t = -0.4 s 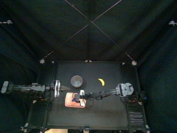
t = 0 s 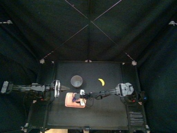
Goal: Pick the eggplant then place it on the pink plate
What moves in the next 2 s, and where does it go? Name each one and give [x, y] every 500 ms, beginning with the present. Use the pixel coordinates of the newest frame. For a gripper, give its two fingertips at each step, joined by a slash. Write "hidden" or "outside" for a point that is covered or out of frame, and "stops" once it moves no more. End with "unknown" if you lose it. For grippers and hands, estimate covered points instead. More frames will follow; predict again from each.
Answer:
right gripper: [75, 94]/[75, 102] [81, 87]/[81, 94] [90, 86]/[90, 93] [99, 85]/[99, 92] [106, 85]/[106, 92]

